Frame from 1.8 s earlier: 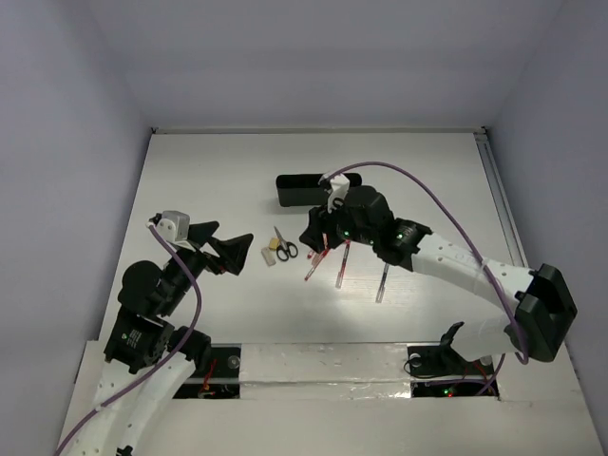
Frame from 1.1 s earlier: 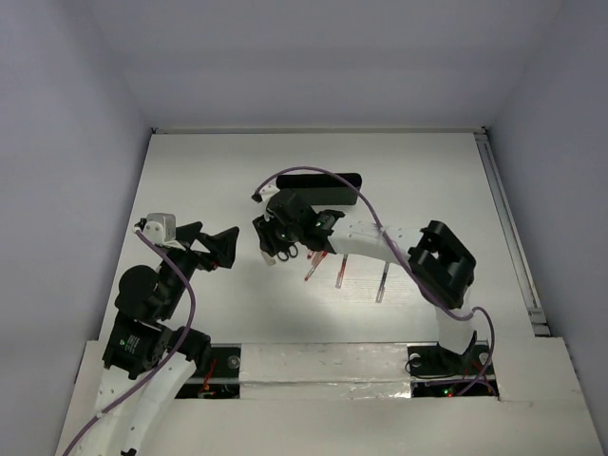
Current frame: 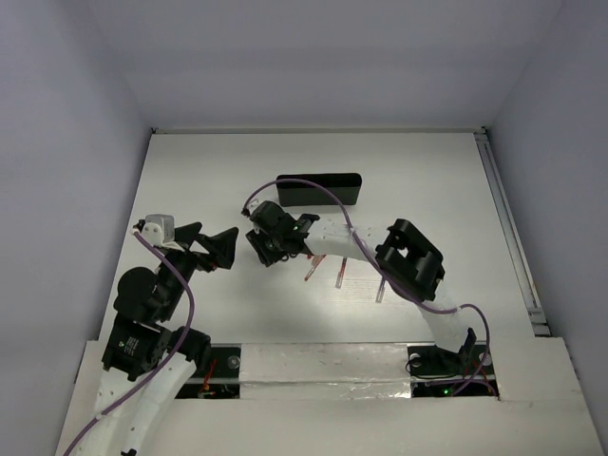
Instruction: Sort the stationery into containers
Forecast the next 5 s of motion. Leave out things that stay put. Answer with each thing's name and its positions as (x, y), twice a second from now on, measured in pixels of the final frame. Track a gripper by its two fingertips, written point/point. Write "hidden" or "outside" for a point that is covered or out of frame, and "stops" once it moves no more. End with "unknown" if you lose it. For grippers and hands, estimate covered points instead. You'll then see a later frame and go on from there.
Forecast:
robot's right gripper: (261, 260)/(270, 254) (261, 258)/(270, 252) (262, 257)/(273, 249) (262, 254)/(272, 247) (263, 255)/(274, 248) (266, 259)/(273, 254) (266, 249)/(271, 246) (320, 171)/(325, 170) (319, 179)/(325, 177) stops

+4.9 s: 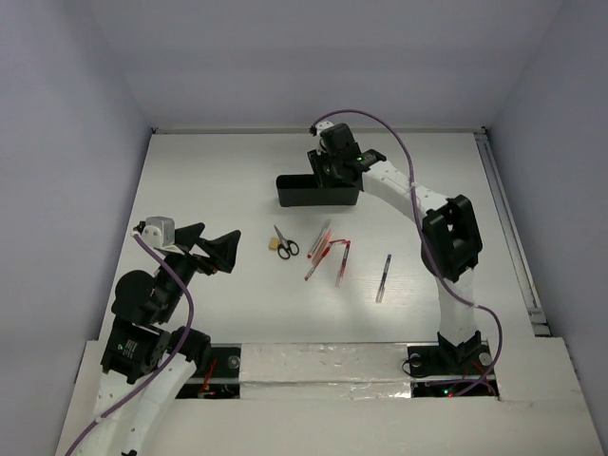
robot's right gripper: (316, 181)/(325, 177) (289, 198)/(297, 193) (271, 245)/(282, 238) (270, 252)/(282, 245) (268, 247)/(280, 240) (263, 246)/(275, 239) (262, 247)/(271, 240) (266, 245)/(271, 242) (287, 178)/(293, 176) (317, 165)/(323, 163) (316, 172)/(322, 171)

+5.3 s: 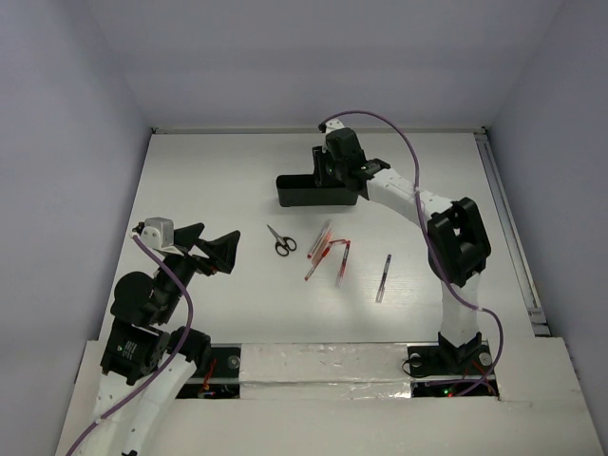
black-handled scissors: (282, 242) (282, 242) (282, 242) (282, 242) (282, 242) (282, 242) (283, 242) (274, 228) (271, 226) (264, 232) (262, 233)
robot's left gripper: (204, 223)/(239, 230) (201, 222)/(236, 228) (209, 221)/(243, 224) (209, 221)/(243, 224) (210, 221)/(244, 223) (211, 221)/(244, 223) (212, 222)/(245, 222) (222, 223)/(254, 224) (243, 227)/(265, 223) (254, 219)/(262, 217) (258, 217)/(259, 216)
robot's right gripper: (315, 175)/(324, 173) (315, 184)/(325, 181) (290, 237)/(297, 233) (295, 247)/(302, 244) (291, 246)/(298, 243) (293, 241)/(297, 239) (296, 240)/(296, 240) (283, 215)/(283, 215) (282, 225)/(282, 225) (274, 233)/(274, 233) (275, 231)/(275, 231)

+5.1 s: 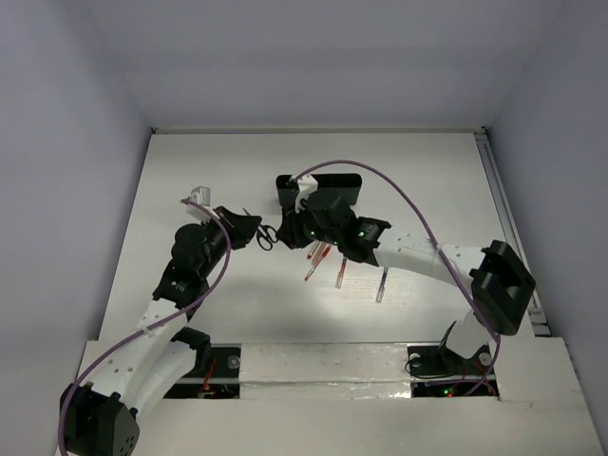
black-handled scissors: (262, 233) (265, 229) (282, 236) (290, 240) (288, 234) (286, 203) (291, 171) (289, 173) (288, 174) hidden hidden
robot's left gripper: (258, 216)/(259, 216) (262, 212)/(262, 212) (284, 220)/(285, 220) (294, 223)/(294, 223) (284, 217)/(293, 224) (240, 215)/(268, 219) (215, 213)/(249, 219) (213, 212)/(247, 218) (215, 211)/(249, 218) (216, 211)/(249, 217) (231, 213)/(258, 220)
robot's right gripper: (276, 233)/(282, 230) (284, 235)/(300, 219) (296, 235)/(301, 217) (289, 242)/(290, 234) (287, 236)/(287, 236) (285, 204)/(285, 204) (290, 173)/(290, 173) (287, 175)/(288, 175) (286, 176)/(287, 174) (287, 181)/(290, 176) (313, 170)/(316, 167)

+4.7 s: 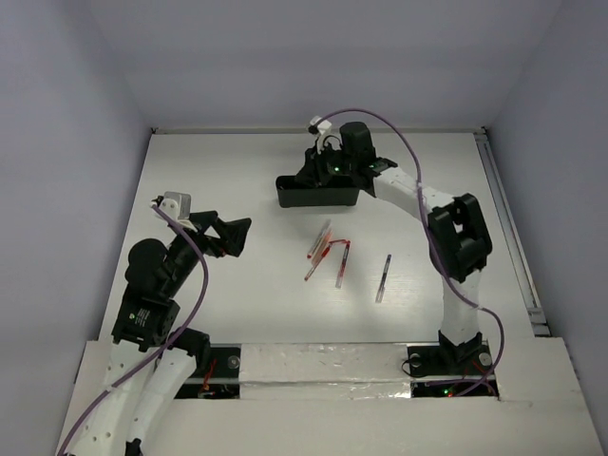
blue pen: (384, 278) (384, 278) (384, 278) (384, 278) (385, 277) (381, 251) (355, 176) (345, 152) (344, 164) (348, 179) (352, 184)
robot's left gripper: (218, 211)/(250, 218) (245, 217)/(270, 227) (287, 240)/(308, 251) (299, 250)/(327, 262) (289, 228)/(319, 240) (261, 227)/(293, 234) (251, 227)/(283, 229) (257, 229)/(289, 233) stops
robot's right gripper: (294, 178)/(299, 173) (333, 194)/(335, 193) (367, 220)/(380, 219) (385, 246)/(397, 247) (384, 259)/(390, 260) (386, 246)/(386, 246) (356, 141)/(356, 141) (347, 130)/(347, 130) (346, 142)/(346, 142) (346, 151)/(355, 149) (352, 208)/(360, 207)

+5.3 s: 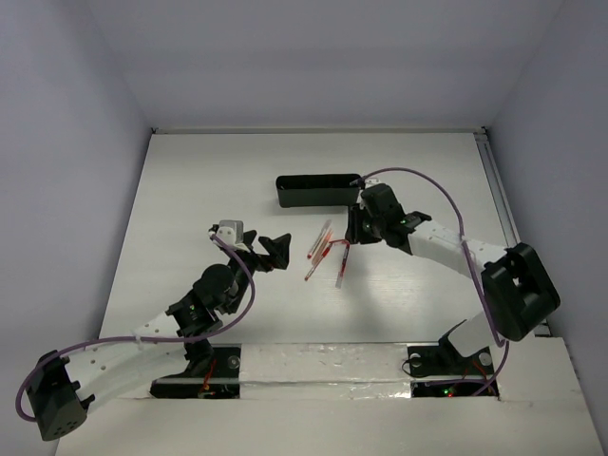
red pen with clear cap: (343, 265) (346, 265) (352, 264) (353, 237) (341, 170) hidden hidden hidden hidden hidden (355, 185)
robot's right gripper: (347, 235)/(357, 234) (344, 252)/(352, 252) (350, 250)/(355, 249) (356, 244)/(356, 244) (342, 153)/(342, 153) (341, 136)/(341, 136) (346, 154)/(346, 154) (344, 145)/(357, 145) (341, 170)/(341, 170) (323, 229)/(332, 228) (324, 239)/(333, 238)

